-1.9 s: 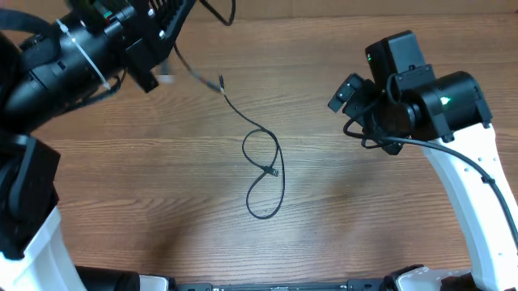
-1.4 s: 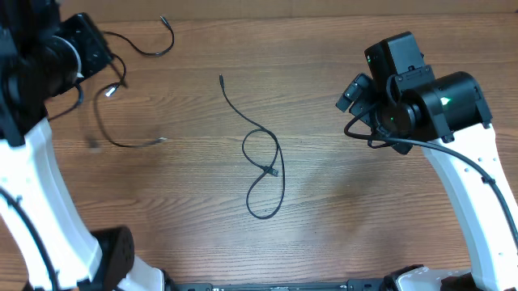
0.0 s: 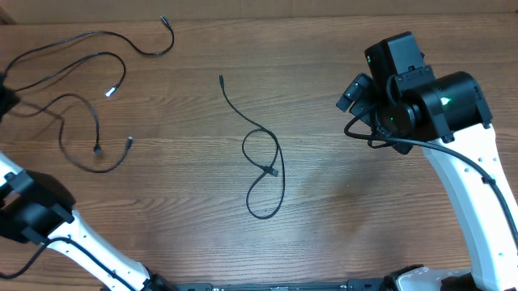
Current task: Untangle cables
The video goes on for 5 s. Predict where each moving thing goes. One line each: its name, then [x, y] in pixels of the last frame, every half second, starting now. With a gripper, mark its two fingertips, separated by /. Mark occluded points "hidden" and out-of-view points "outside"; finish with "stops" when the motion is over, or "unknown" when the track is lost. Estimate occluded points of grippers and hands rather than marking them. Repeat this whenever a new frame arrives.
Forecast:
long black USB cable: [65, 129] [50, 162] [47, 154] [44, 149] [44, 149] [44, 149] [44, 149] [44, 149] [44, 148] [44, 143] [43, 132]
robot's left gripper: [16, 100]/[16, 100] outside/[11, 120] [9, 153]/[9, 152] [23, 132]/[25, 128] outside/[19, 107] outside/[18, 132] [20, 201]/[44, 157] [67, 219]/[84, 182] [46, 200]/[62, 166] [57, 203]/[67, 179] [65, 187]/[66, 187]

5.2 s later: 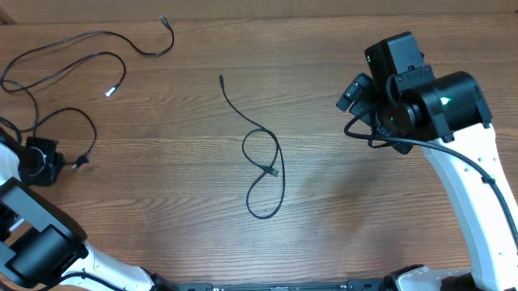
long black USB cable: [42, 128] [48, 130] [53, 132] stops
robot's left gripper: [64, 163]/[64, 162] [87, 166]/[87, 166] [73, 161]/[73, 161] [97, 158]/[88, 127] [47, 145]/[62, 110] [27, 123]/[50, 98] [39, 129]/[60, 106] [162, 77]/[161, 52] [217, 139]/[250, 128] [234, 149]/[270, 153] [255, 150]/[291, 158]
robot's right gripper: [350, 102]/[390, 131] [350, 102]/[390, 131] [350, 102]/[390, 131] [350, 102]/[390, 131] [350, 102]/[390, 131] [350, 102]/[390, 131] [350, 102]/[390, 131] [350, 102]/[391, 131] [350, 102]/[391, 130] [358, 108]/[397, 138] [441, 113]/[470, 156]

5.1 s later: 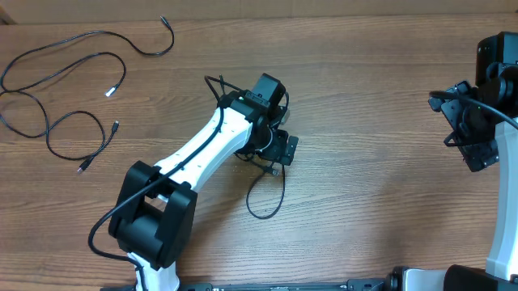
thin black USB cable: [260, 157] [260, 157] [260, 157] [260, 157] [260, 157] [259, 156] [241, 155] [212, 154] [184, 154] [150, 159] [115, 166]
robot's left gripper: [257, 152]/[291, 159] [232, 173]/[270, 181] [224, 174]/[264, 183] [227, 185]/[264, 194] [230, 185]/[265, 194] [243, 187]/[244, 187] [233, 196]/[233, 196] [193, 164]/[193, 164] [137, 170]/[137, 170] [89, 185]/[90, 185] [36, 205]/[36, 205]

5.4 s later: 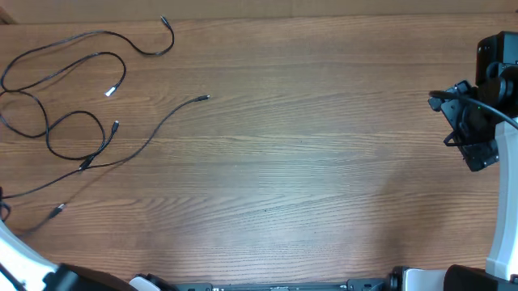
thin black USB cable: [87, 171] [89, 157] [82, 149] [79, 166] [79, 180] [79, 189] [79, 189] [80, 191] [84, 197] stops
robot's left gripper: outside outside outside outside outside [10, 191]/[22, 171] [113, 147]/[144, 142] [136, 150]/[136, 150] [132, 168]/[133, 168] [113, 163]/[135, 148] [183, 122]/[217, 128]

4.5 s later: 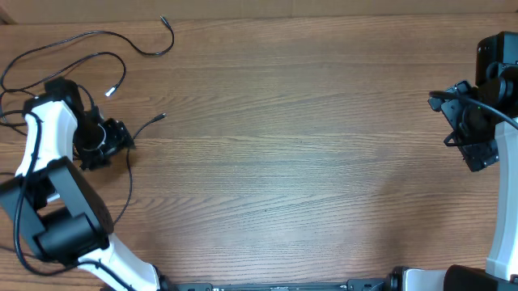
robot's left gripper: [113, 163]/[135, 148] [183, 122]/[217, 128] [125, 153]/[178, 154] [95, 203]/[154, 198] stops
robot's right gripper: [441, 113]/[470, 155] [441, 113]/[470, 155] [441, 113]/[470, 155] [416, 107]/[444, 148] [380, 157]/[426, 179] [431, 224]/[474, 235] [435, 219]/[480, 233] [454, 195]/[498, 222] [419, 166]/[459, 184] [402, 159]/[441, 169] [397, 154]/[434, 158]

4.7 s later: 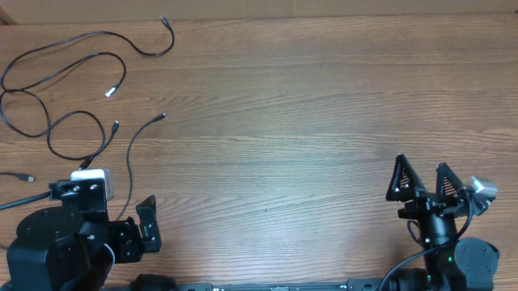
robot's left gripper: [95, 204]/[154, 199] [95, 204]/[154, 199] [95, 204]/[154, 199] [95, 204]/[154, 199] [95, 204]/[154, 199] [95, 204]/[154, 199] [95, 204]/[154, 199] [95, 204]/[154, 199] [119, 188]/[171, 184] [133, 198]/[178, 195] [128, 182]/[172, 177]
robot's right gripper: [401, 157]/[439, 163] [395, 152]/[431, 155] [382, 159]/[419, 162] [380, 161]/[426, 160] stops

